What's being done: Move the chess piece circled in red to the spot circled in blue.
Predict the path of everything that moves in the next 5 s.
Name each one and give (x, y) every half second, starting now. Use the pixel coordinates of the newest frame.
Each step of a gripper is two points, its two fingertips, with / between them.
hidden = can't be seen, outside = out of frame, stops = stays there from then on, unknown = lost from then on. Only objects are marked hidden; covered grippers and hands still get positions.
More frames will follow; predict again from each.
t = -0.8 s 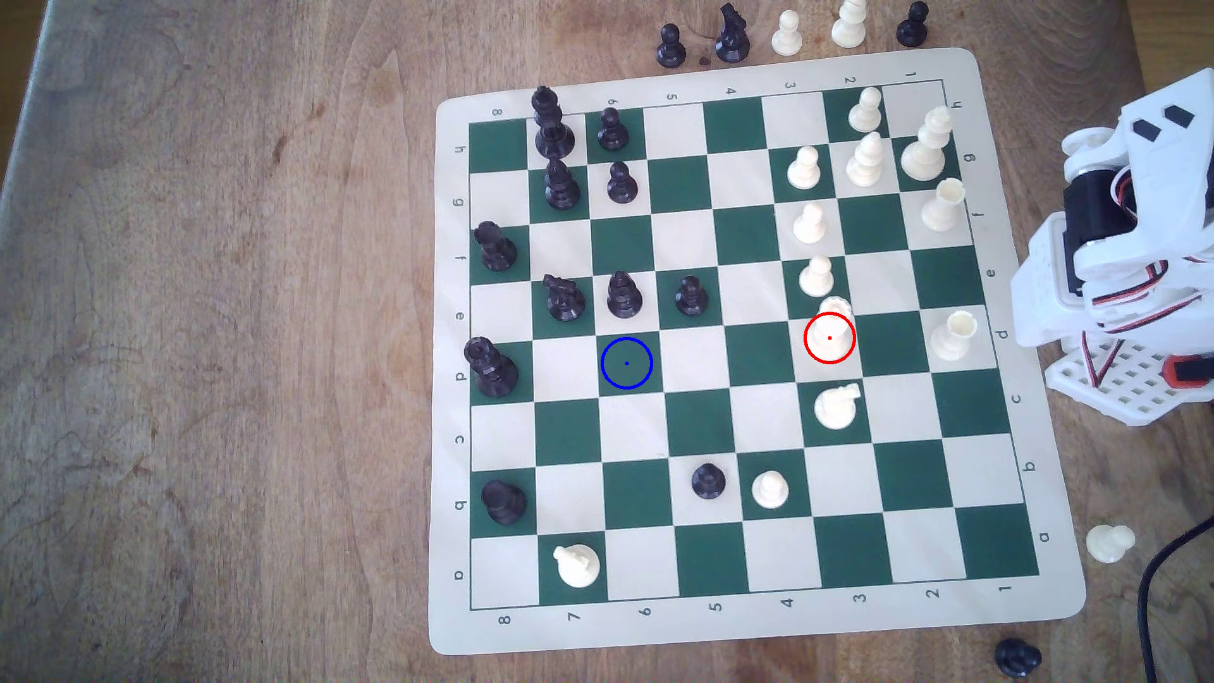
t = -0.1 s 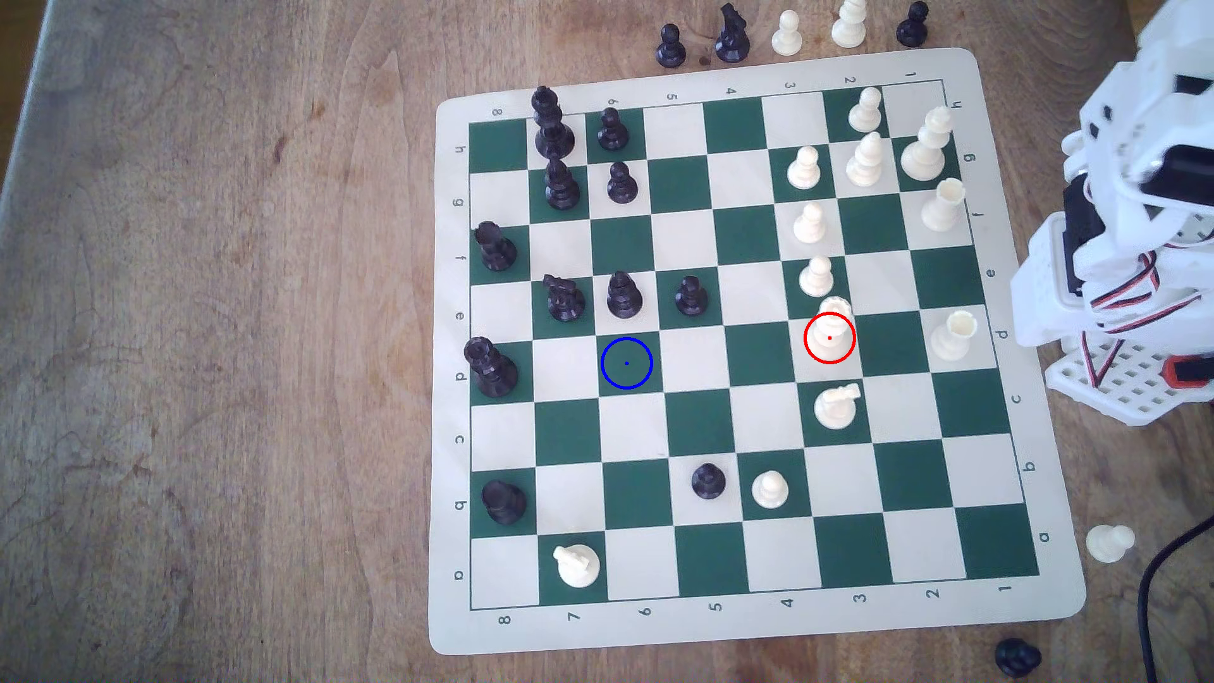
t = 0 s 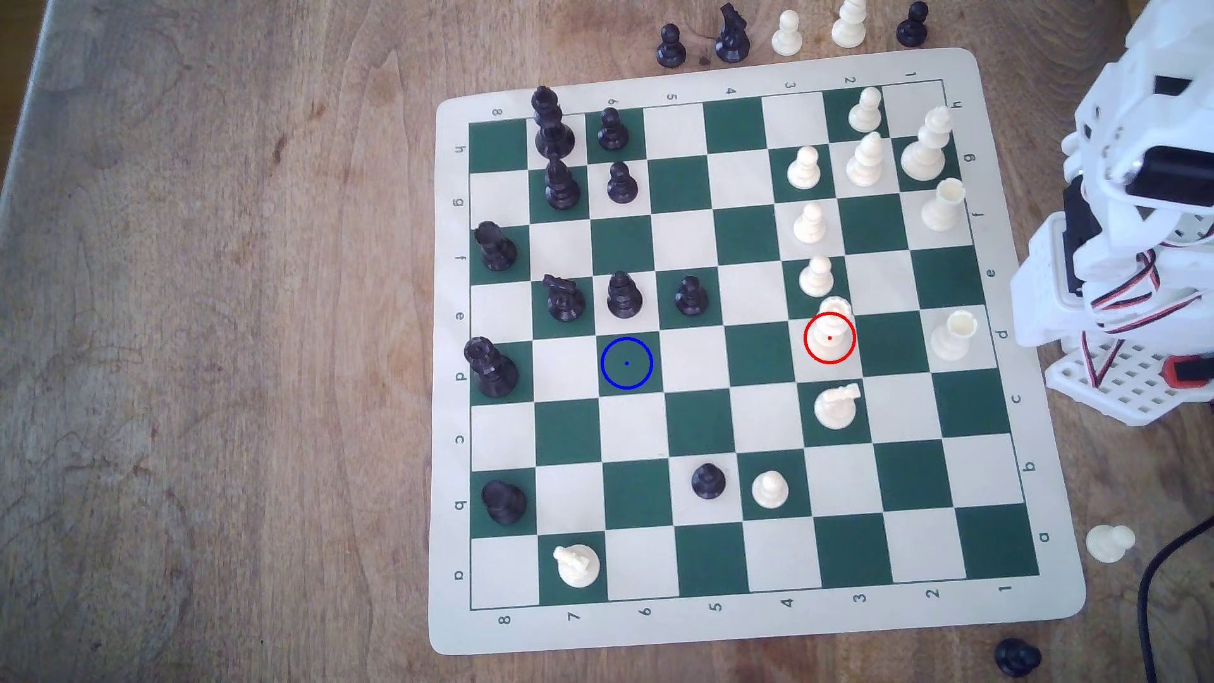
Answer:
white chess queen: (831, 330) (831, 330) (831, 330) (831, 330) (831, 330) (831, 330) (831, 330) (831, 330) (829, 330) (834, 326) (817, 291)
gripper: outside (869, 55)/(869, 55) (759, 155)/(759, 155) (846, 269)/(841, 237) (857, 293)/(846, 241) (843, 318)/(831, 267) (837, 316)/(826, 267) (827, 320)/(819, 283) (828, 333)/(821, 308) (828, 333)/(823, 315) (848, 287)/(844, 268)

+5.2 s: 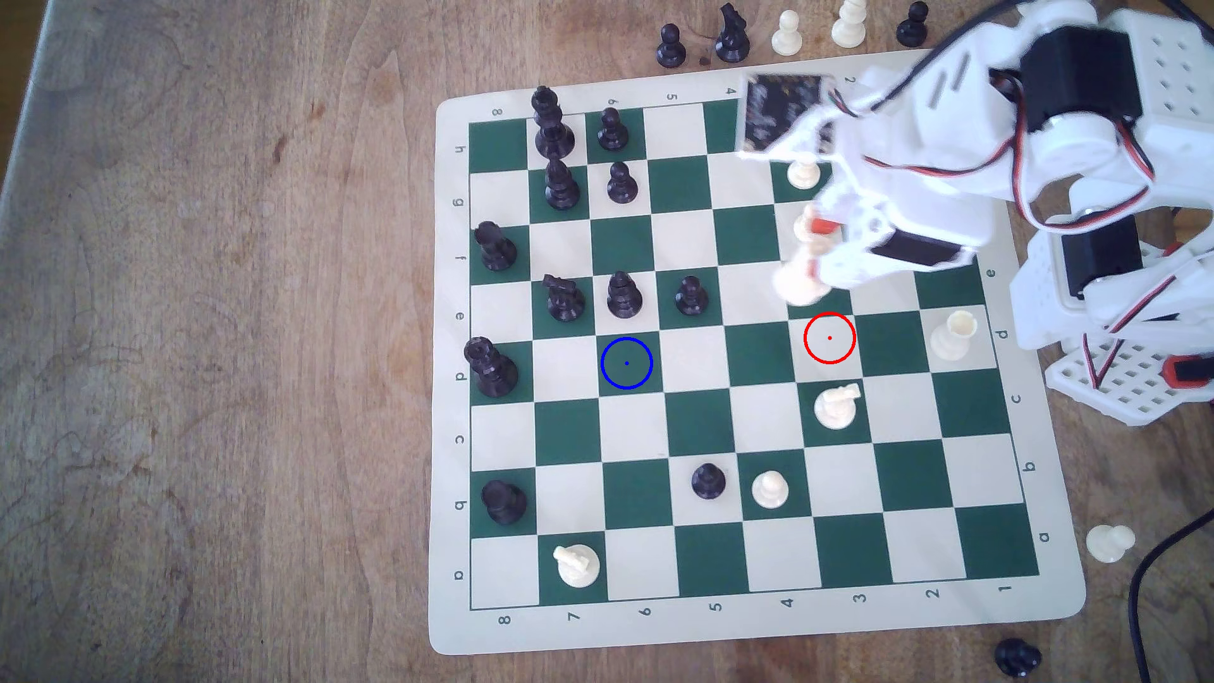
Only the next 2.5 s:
white chess queen: (804, 269) (620, 328) (601, 334) (611, 349) (622, 353) (624, 354)
gripper: (817, 270)/(814, 250) (628, 325)/(625, 305) (597, 335)/(595, 317) (602, 349)/(601, 332) (617, 354)/(615, 337) (622, 338)/(621, 289)

